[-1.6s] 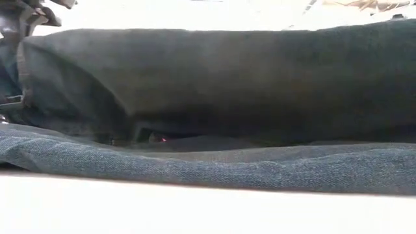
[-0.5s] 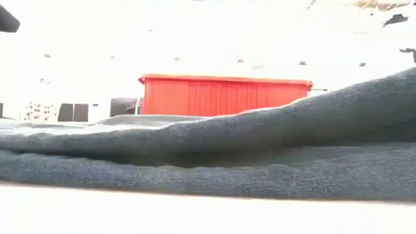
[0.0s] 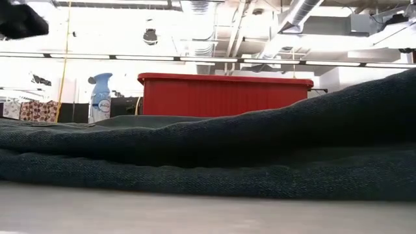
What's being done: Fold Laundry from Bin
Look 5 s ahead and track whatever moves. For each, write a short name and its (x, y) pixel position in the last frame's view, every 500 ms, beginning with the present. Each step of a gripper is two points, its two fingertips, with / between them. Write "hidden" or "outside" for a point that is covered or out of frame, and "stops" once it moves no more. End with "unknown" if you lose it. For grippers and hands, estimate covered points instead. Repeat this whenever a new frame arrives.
dark blue jeans: (224, 153) (221, 156) (217, 158) (214, 159) (211, 160) (212, 151) (214, 143) (214, 145) stops
robot's right gripper: outside outside outside outside outside outside (370, 124)/(369, 124) (364, 76)/(364, 76) (404, 69)/outside (405, 104)/(415, 97) (400, 118)/(409, 108)

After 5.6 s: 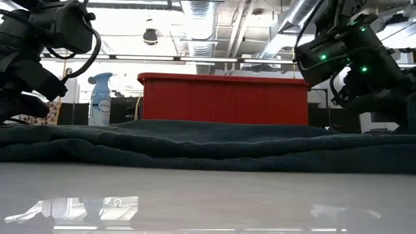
dark blue jeans: (214, 147) (225, 140) (237, 129) (241, 126) (242, 127) (234, 127) (242, 124) (244, 122) (246, 120) stops
robot's left gripper: outside outside outside outside outside outside (85, 81)/(81, 66) (201, 23)/(205, 6) (240, 30)/(241, 5) (249, 12)/outside (251, 14)/outside
robot's right gripper: outside (339, 87)/(339, 87) (297, 20)/(297, 21) outside (383, 3)/(383, 4) outside outside outside outside (310, 7)/(308, 8) (301, 11)/(300, 11)

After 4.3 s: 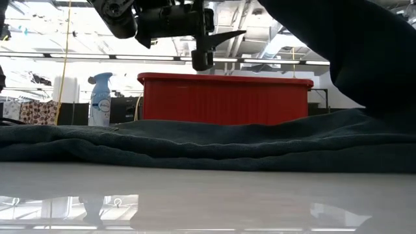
dark blue jeans: (247, 118) (246, 118) (246, 118) (245, 117) (241, 117) (235, 117) (230, 117) (224, 116) (215, 117) (205, 120) (198, 120)
robot's left gripper: (246, 23)/outside (255, 4)/outside (249, 20)/outside (245, 13)/outside (232, 2)/(232, 2) (200, 3)/(200, 3) outside (179, 5)/(179, 5) (153, 32)/(153, 32) (119, 43)/(119, 43) (85, 32)/(85, 32)
robot's right gripper: (318, 2)/(317, 2) (301, 12)/(299, 12) (300, 7)/(299, 7) outside/(286, 0) outside (333, 3)/(330, 12) (330, 50)/(324, 51) (325, 56)/(325, 56) (296, 58)/(296, 58) (262, 55)/(262, 55) (239, 67)/(239, 68)

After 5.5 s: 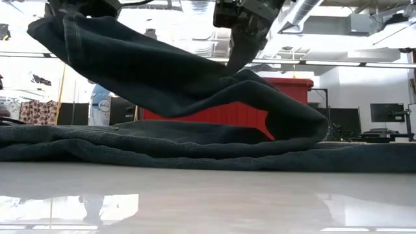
dark blue jeans: (192, 124) (185, 128) (179, 131) (180, 131) (184, 131) (190, 132) (194, 133) (197, 132) (195, 132) (191, 131) (185, 129)
robot's left gripper: (57, 30)/(57, 30) (46, 31)/(46, 31) (37, 31)/(37, 31) (53, 31)/(53, 31) (96, 22)/(96, 22) (145, 9)/(145, 9) (160, 14)/(160, 14) (163, 13)/(163, 13) (163, 3)/(163, 3) (118, 27)/(118, 27) (89, 35)/(89, 35)
robot's right gripper: (228, 79)/(228, 79) (223, 83)/(223, 83) (254, 85)/(252, 90) (214, 70)/(212, 73) (175, 40)/(172, 39) (166, 25)/(166, 26) (173, 35)/(178, 39) (172, 33)/(180, 38) (180, 39)/(182, 40) (174, 43)/(174, 43) (148, 56)/(148, 56)

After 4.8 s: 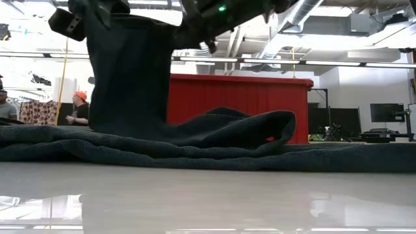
dark blue jeans: (187, 130) (182, 129) (184, 129) (193, 131) (197, 133) (191, 134) (185, 135) (181, 135) (192, 142) (195, 144) (195, 144)
robot's left gripper: (109, 27)/(109, 27) (79, 33)/(79, 33) (100, 6)/(100, 5) outside outside (68, 28)/(68, 28) (50, 63)/(50, 63) (27, 67)/(37, 63) outside/(12, 61) (69, 76)/(78, 70) (63, 103)/(71, 96)
robot's right gripper: (162, 50)/(163, 50) (134, 71)/(135, 71) (133, 70)/(134, 70) (144, 50)/(144, 51) (145, 52)/(146, 52) (141, 73)/(141, 73) (138, 86)/(139, 86) (137, 83)/(141, 84) (146, 90)/(149, 93) (199, 104)/(187, 110) (242, 110)/(225, 115)

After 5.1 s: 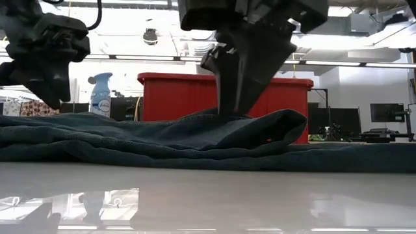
robot's left gripper: (61, 105)/(70, 98) (57, 106)/(66, 99) (44, 105)/(53, 97) (33, 104)/(42, 95) (16, 67)/(27, 61) outside/(4, 81) outside outside outside outside outside
robot's right gripper: (247, 114)/(228, 117) (265, 146)/(249, 139) (262, 140)/(260, 140) (269, 115)/(268, 115) (273, 124)/(272, 124) (273, 124)/(272, 124) (270, 125)/(269, 124) (269, 125)/(268, 124) (269, 125)/(268, 124) (276, 126)/(275, 125) (277, 103)/(276, 103)

